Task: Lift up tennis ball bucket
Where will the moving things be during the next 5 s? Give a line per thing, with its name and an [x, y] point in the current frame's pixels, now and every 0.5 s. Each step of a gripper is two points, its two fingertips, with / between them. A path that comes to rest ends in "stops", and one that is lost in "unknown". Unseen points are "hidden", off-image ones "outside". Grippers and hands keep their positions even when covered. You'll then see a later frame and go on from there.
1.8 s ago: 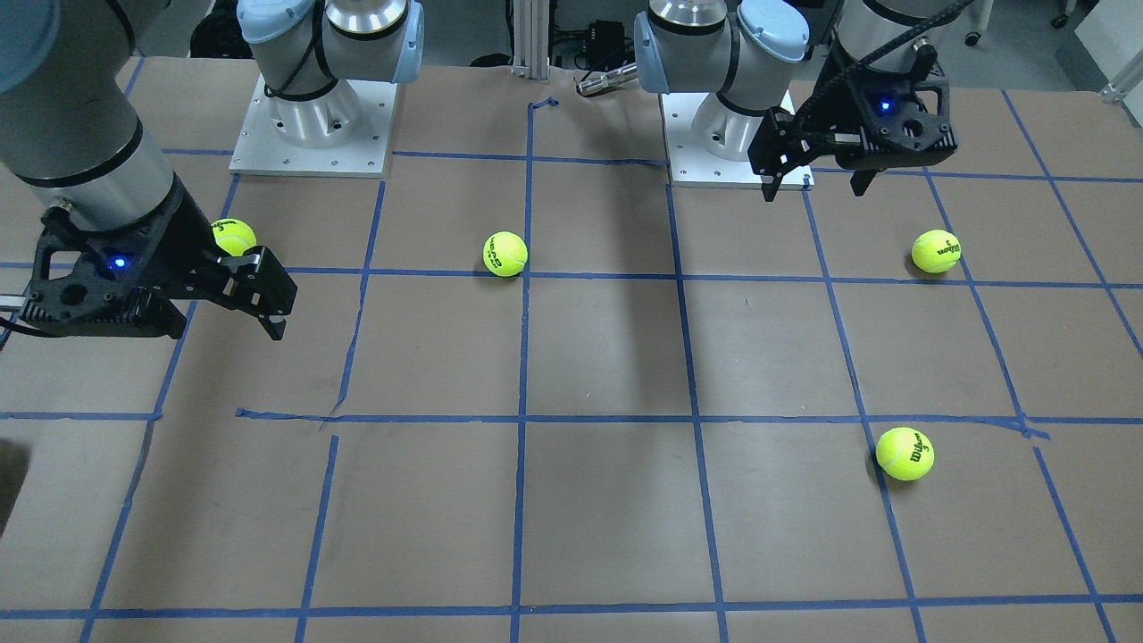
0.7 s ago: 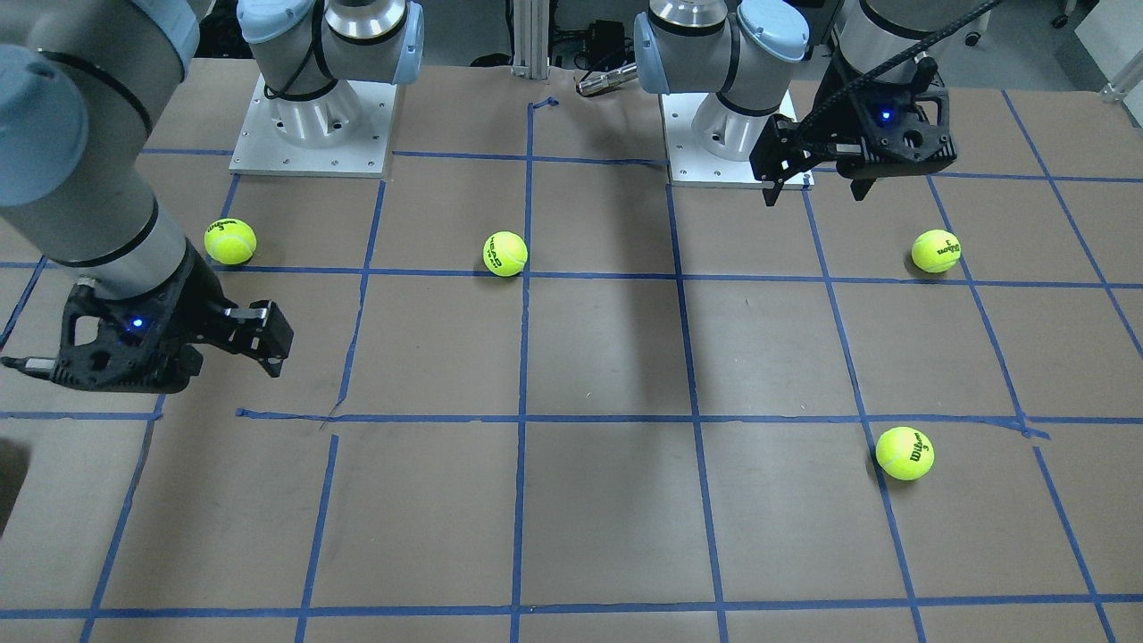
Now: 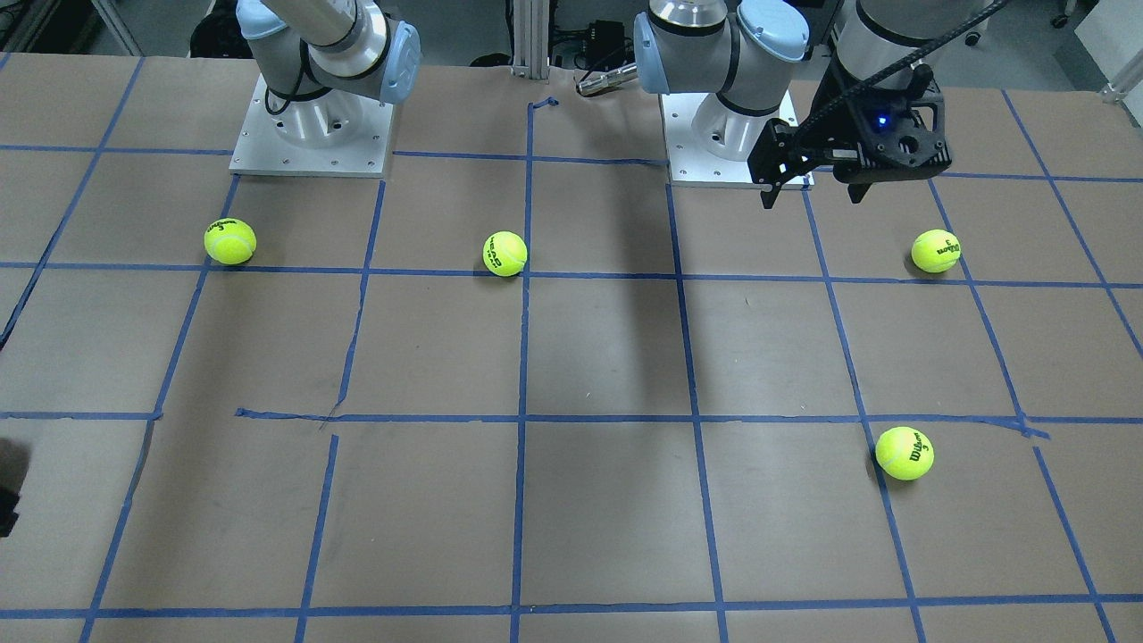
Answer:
clear tennis ball can with white and blue label: hidden hidden hidden hidden hidden hidden hidden hidden hidden [219, 451] [419, 421]
robot's left gripper: [849, 198]/[769, 205] [852, 197]/[771, 203] [851, 196]/[770, 202] [850, 196]/[769, 202] [849, 197]/[768, 203] [852, 196]/[771, 202] [857, 194]/[776, 200] [858, 195]/[776, 199] [880, 197]/[796, 197] [909, 196]/[824, 198] [914, 195]/[829, 198]
robot's right gripper: [15, 524]/outside outside outside outside outside outside outside [84, 489]/[15, 533] [255, 468]/[210, 530] [408, 431]/[389, 493] [522, 398]/[519, 453]

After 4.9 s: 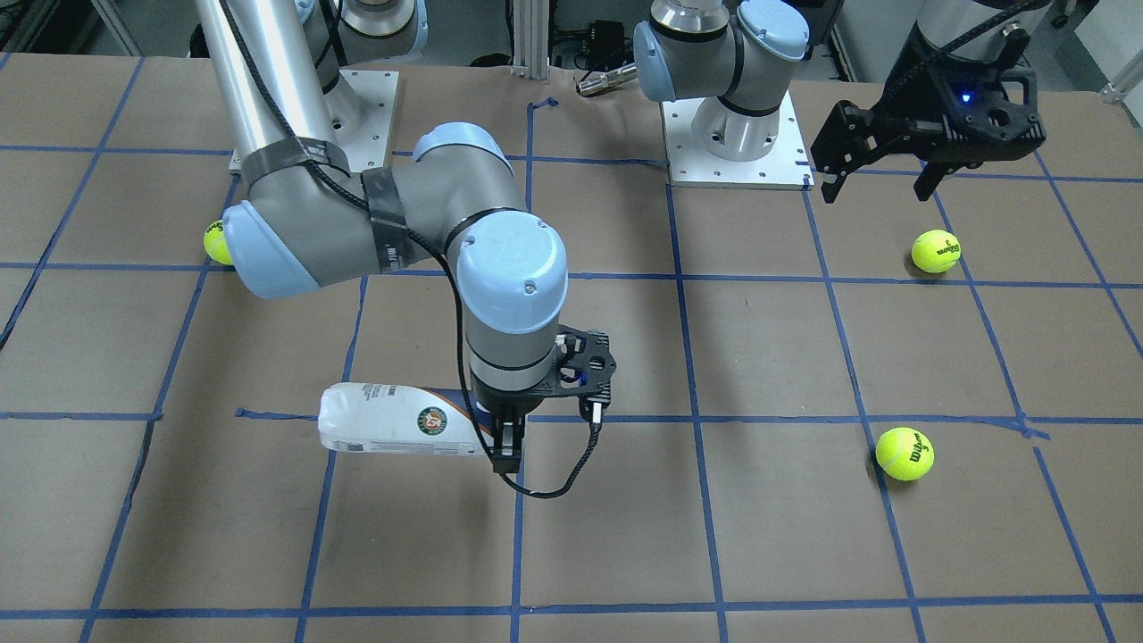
clear tennis ball can with white and blue label: [414, 422] [451, 419] [487, 417] [505, 405] [508, 383] stops
robot's left gripper: [915, 195]/[829, 198] [912, 195]/[828, 198] [911, 195]/[827, 199] [914, 196]/[829, 200] [910, 201]/[827, 205] [887, 231]/[810, 237] [808, 315]/[743, 316] [720, 370]/[669, 364] [651, 390]/[607, 382] [612, 403]/[568, 395] [578, 397]/[535, 387]
robot's right gripper: [511, 401]/[507, 456] [556, 399]/[551, 449] [572, 395]/[567, 446] [585, 386]/[579, 449] [570, 384]/[553, 451] [496, 320]/[447, 386] [391, 228]/[298, 271] [307, 160]/[197, 175] [305, 149]/[199, 159] [281, 155]/[177, 157] [270, 149]/[167, 149]

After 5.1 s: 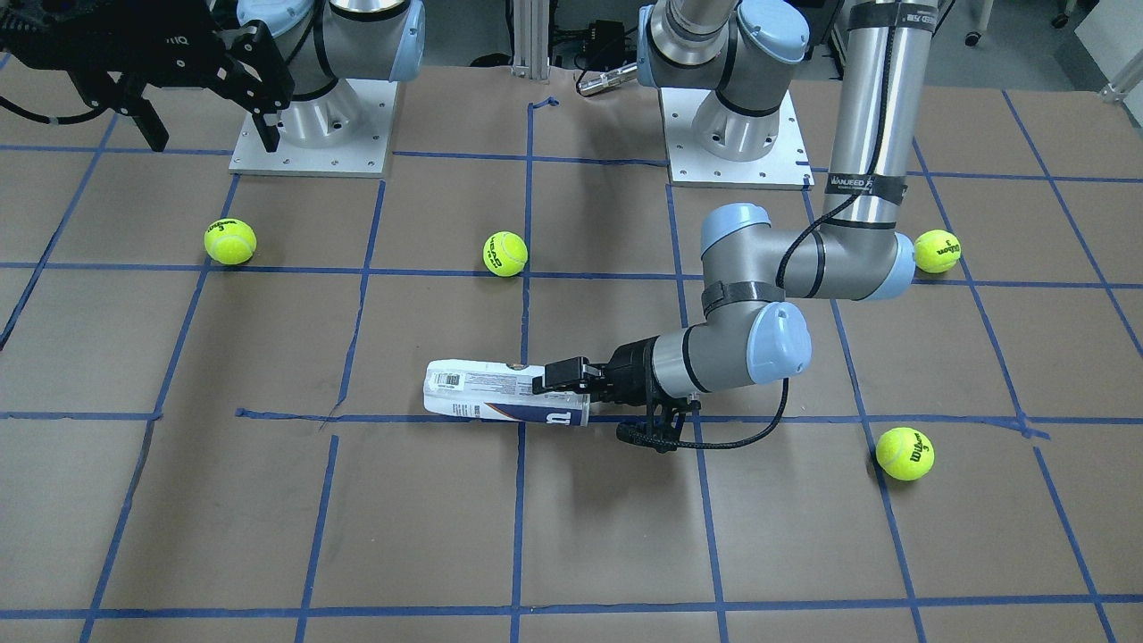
clear tennis ball can with white and blue label: [507, 391] [511, 394] [542, 430] [605, 468] [699, 460] [709, 486] [687, 482] [668, 480] [666, 487] stops
robot's left gripper: [577, 396]/[534, 387] [556, 402]/[541, 405] [554, 448]/[552, 450] [624, 481]/[622, 482] [706, 451]/[704, 450] [698, 474]/[695, 473] [653, 467]/[650, 466] [646, 466]/[643, 466] [642, 462]/[634, 460] [671, 444]/[612, 432] [736, 368]/[642, 354]

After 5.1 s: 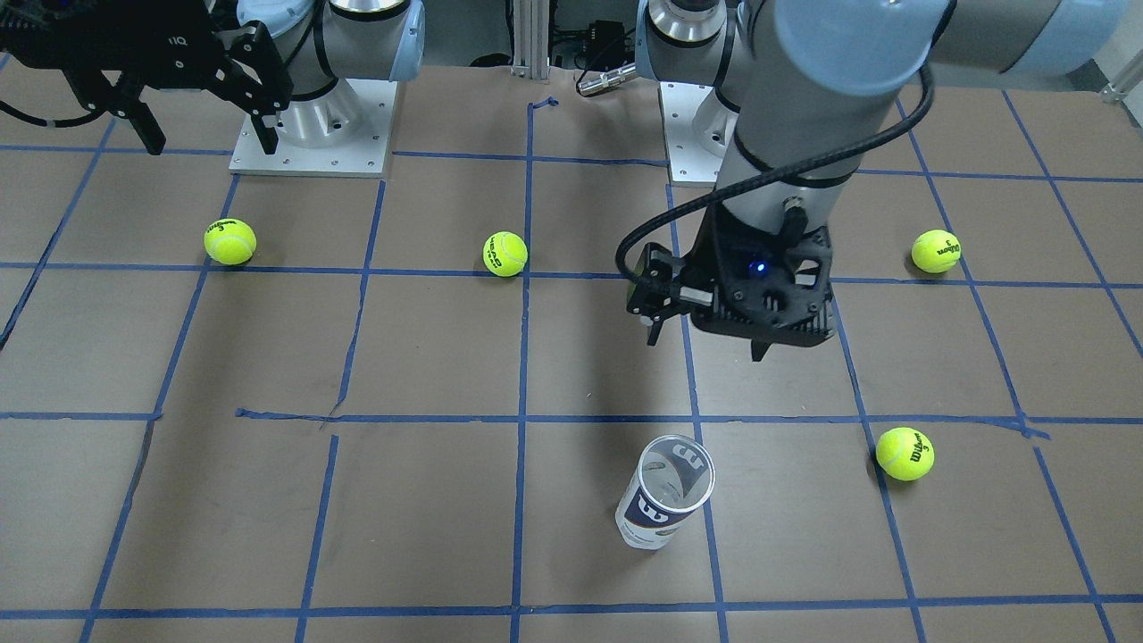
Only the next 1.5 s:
robot's left gripper: [755, 354]/[660, 341] [916, 299]/[826, 304] [912, 259]/[825, 265] [866, 245]/[779, 248]

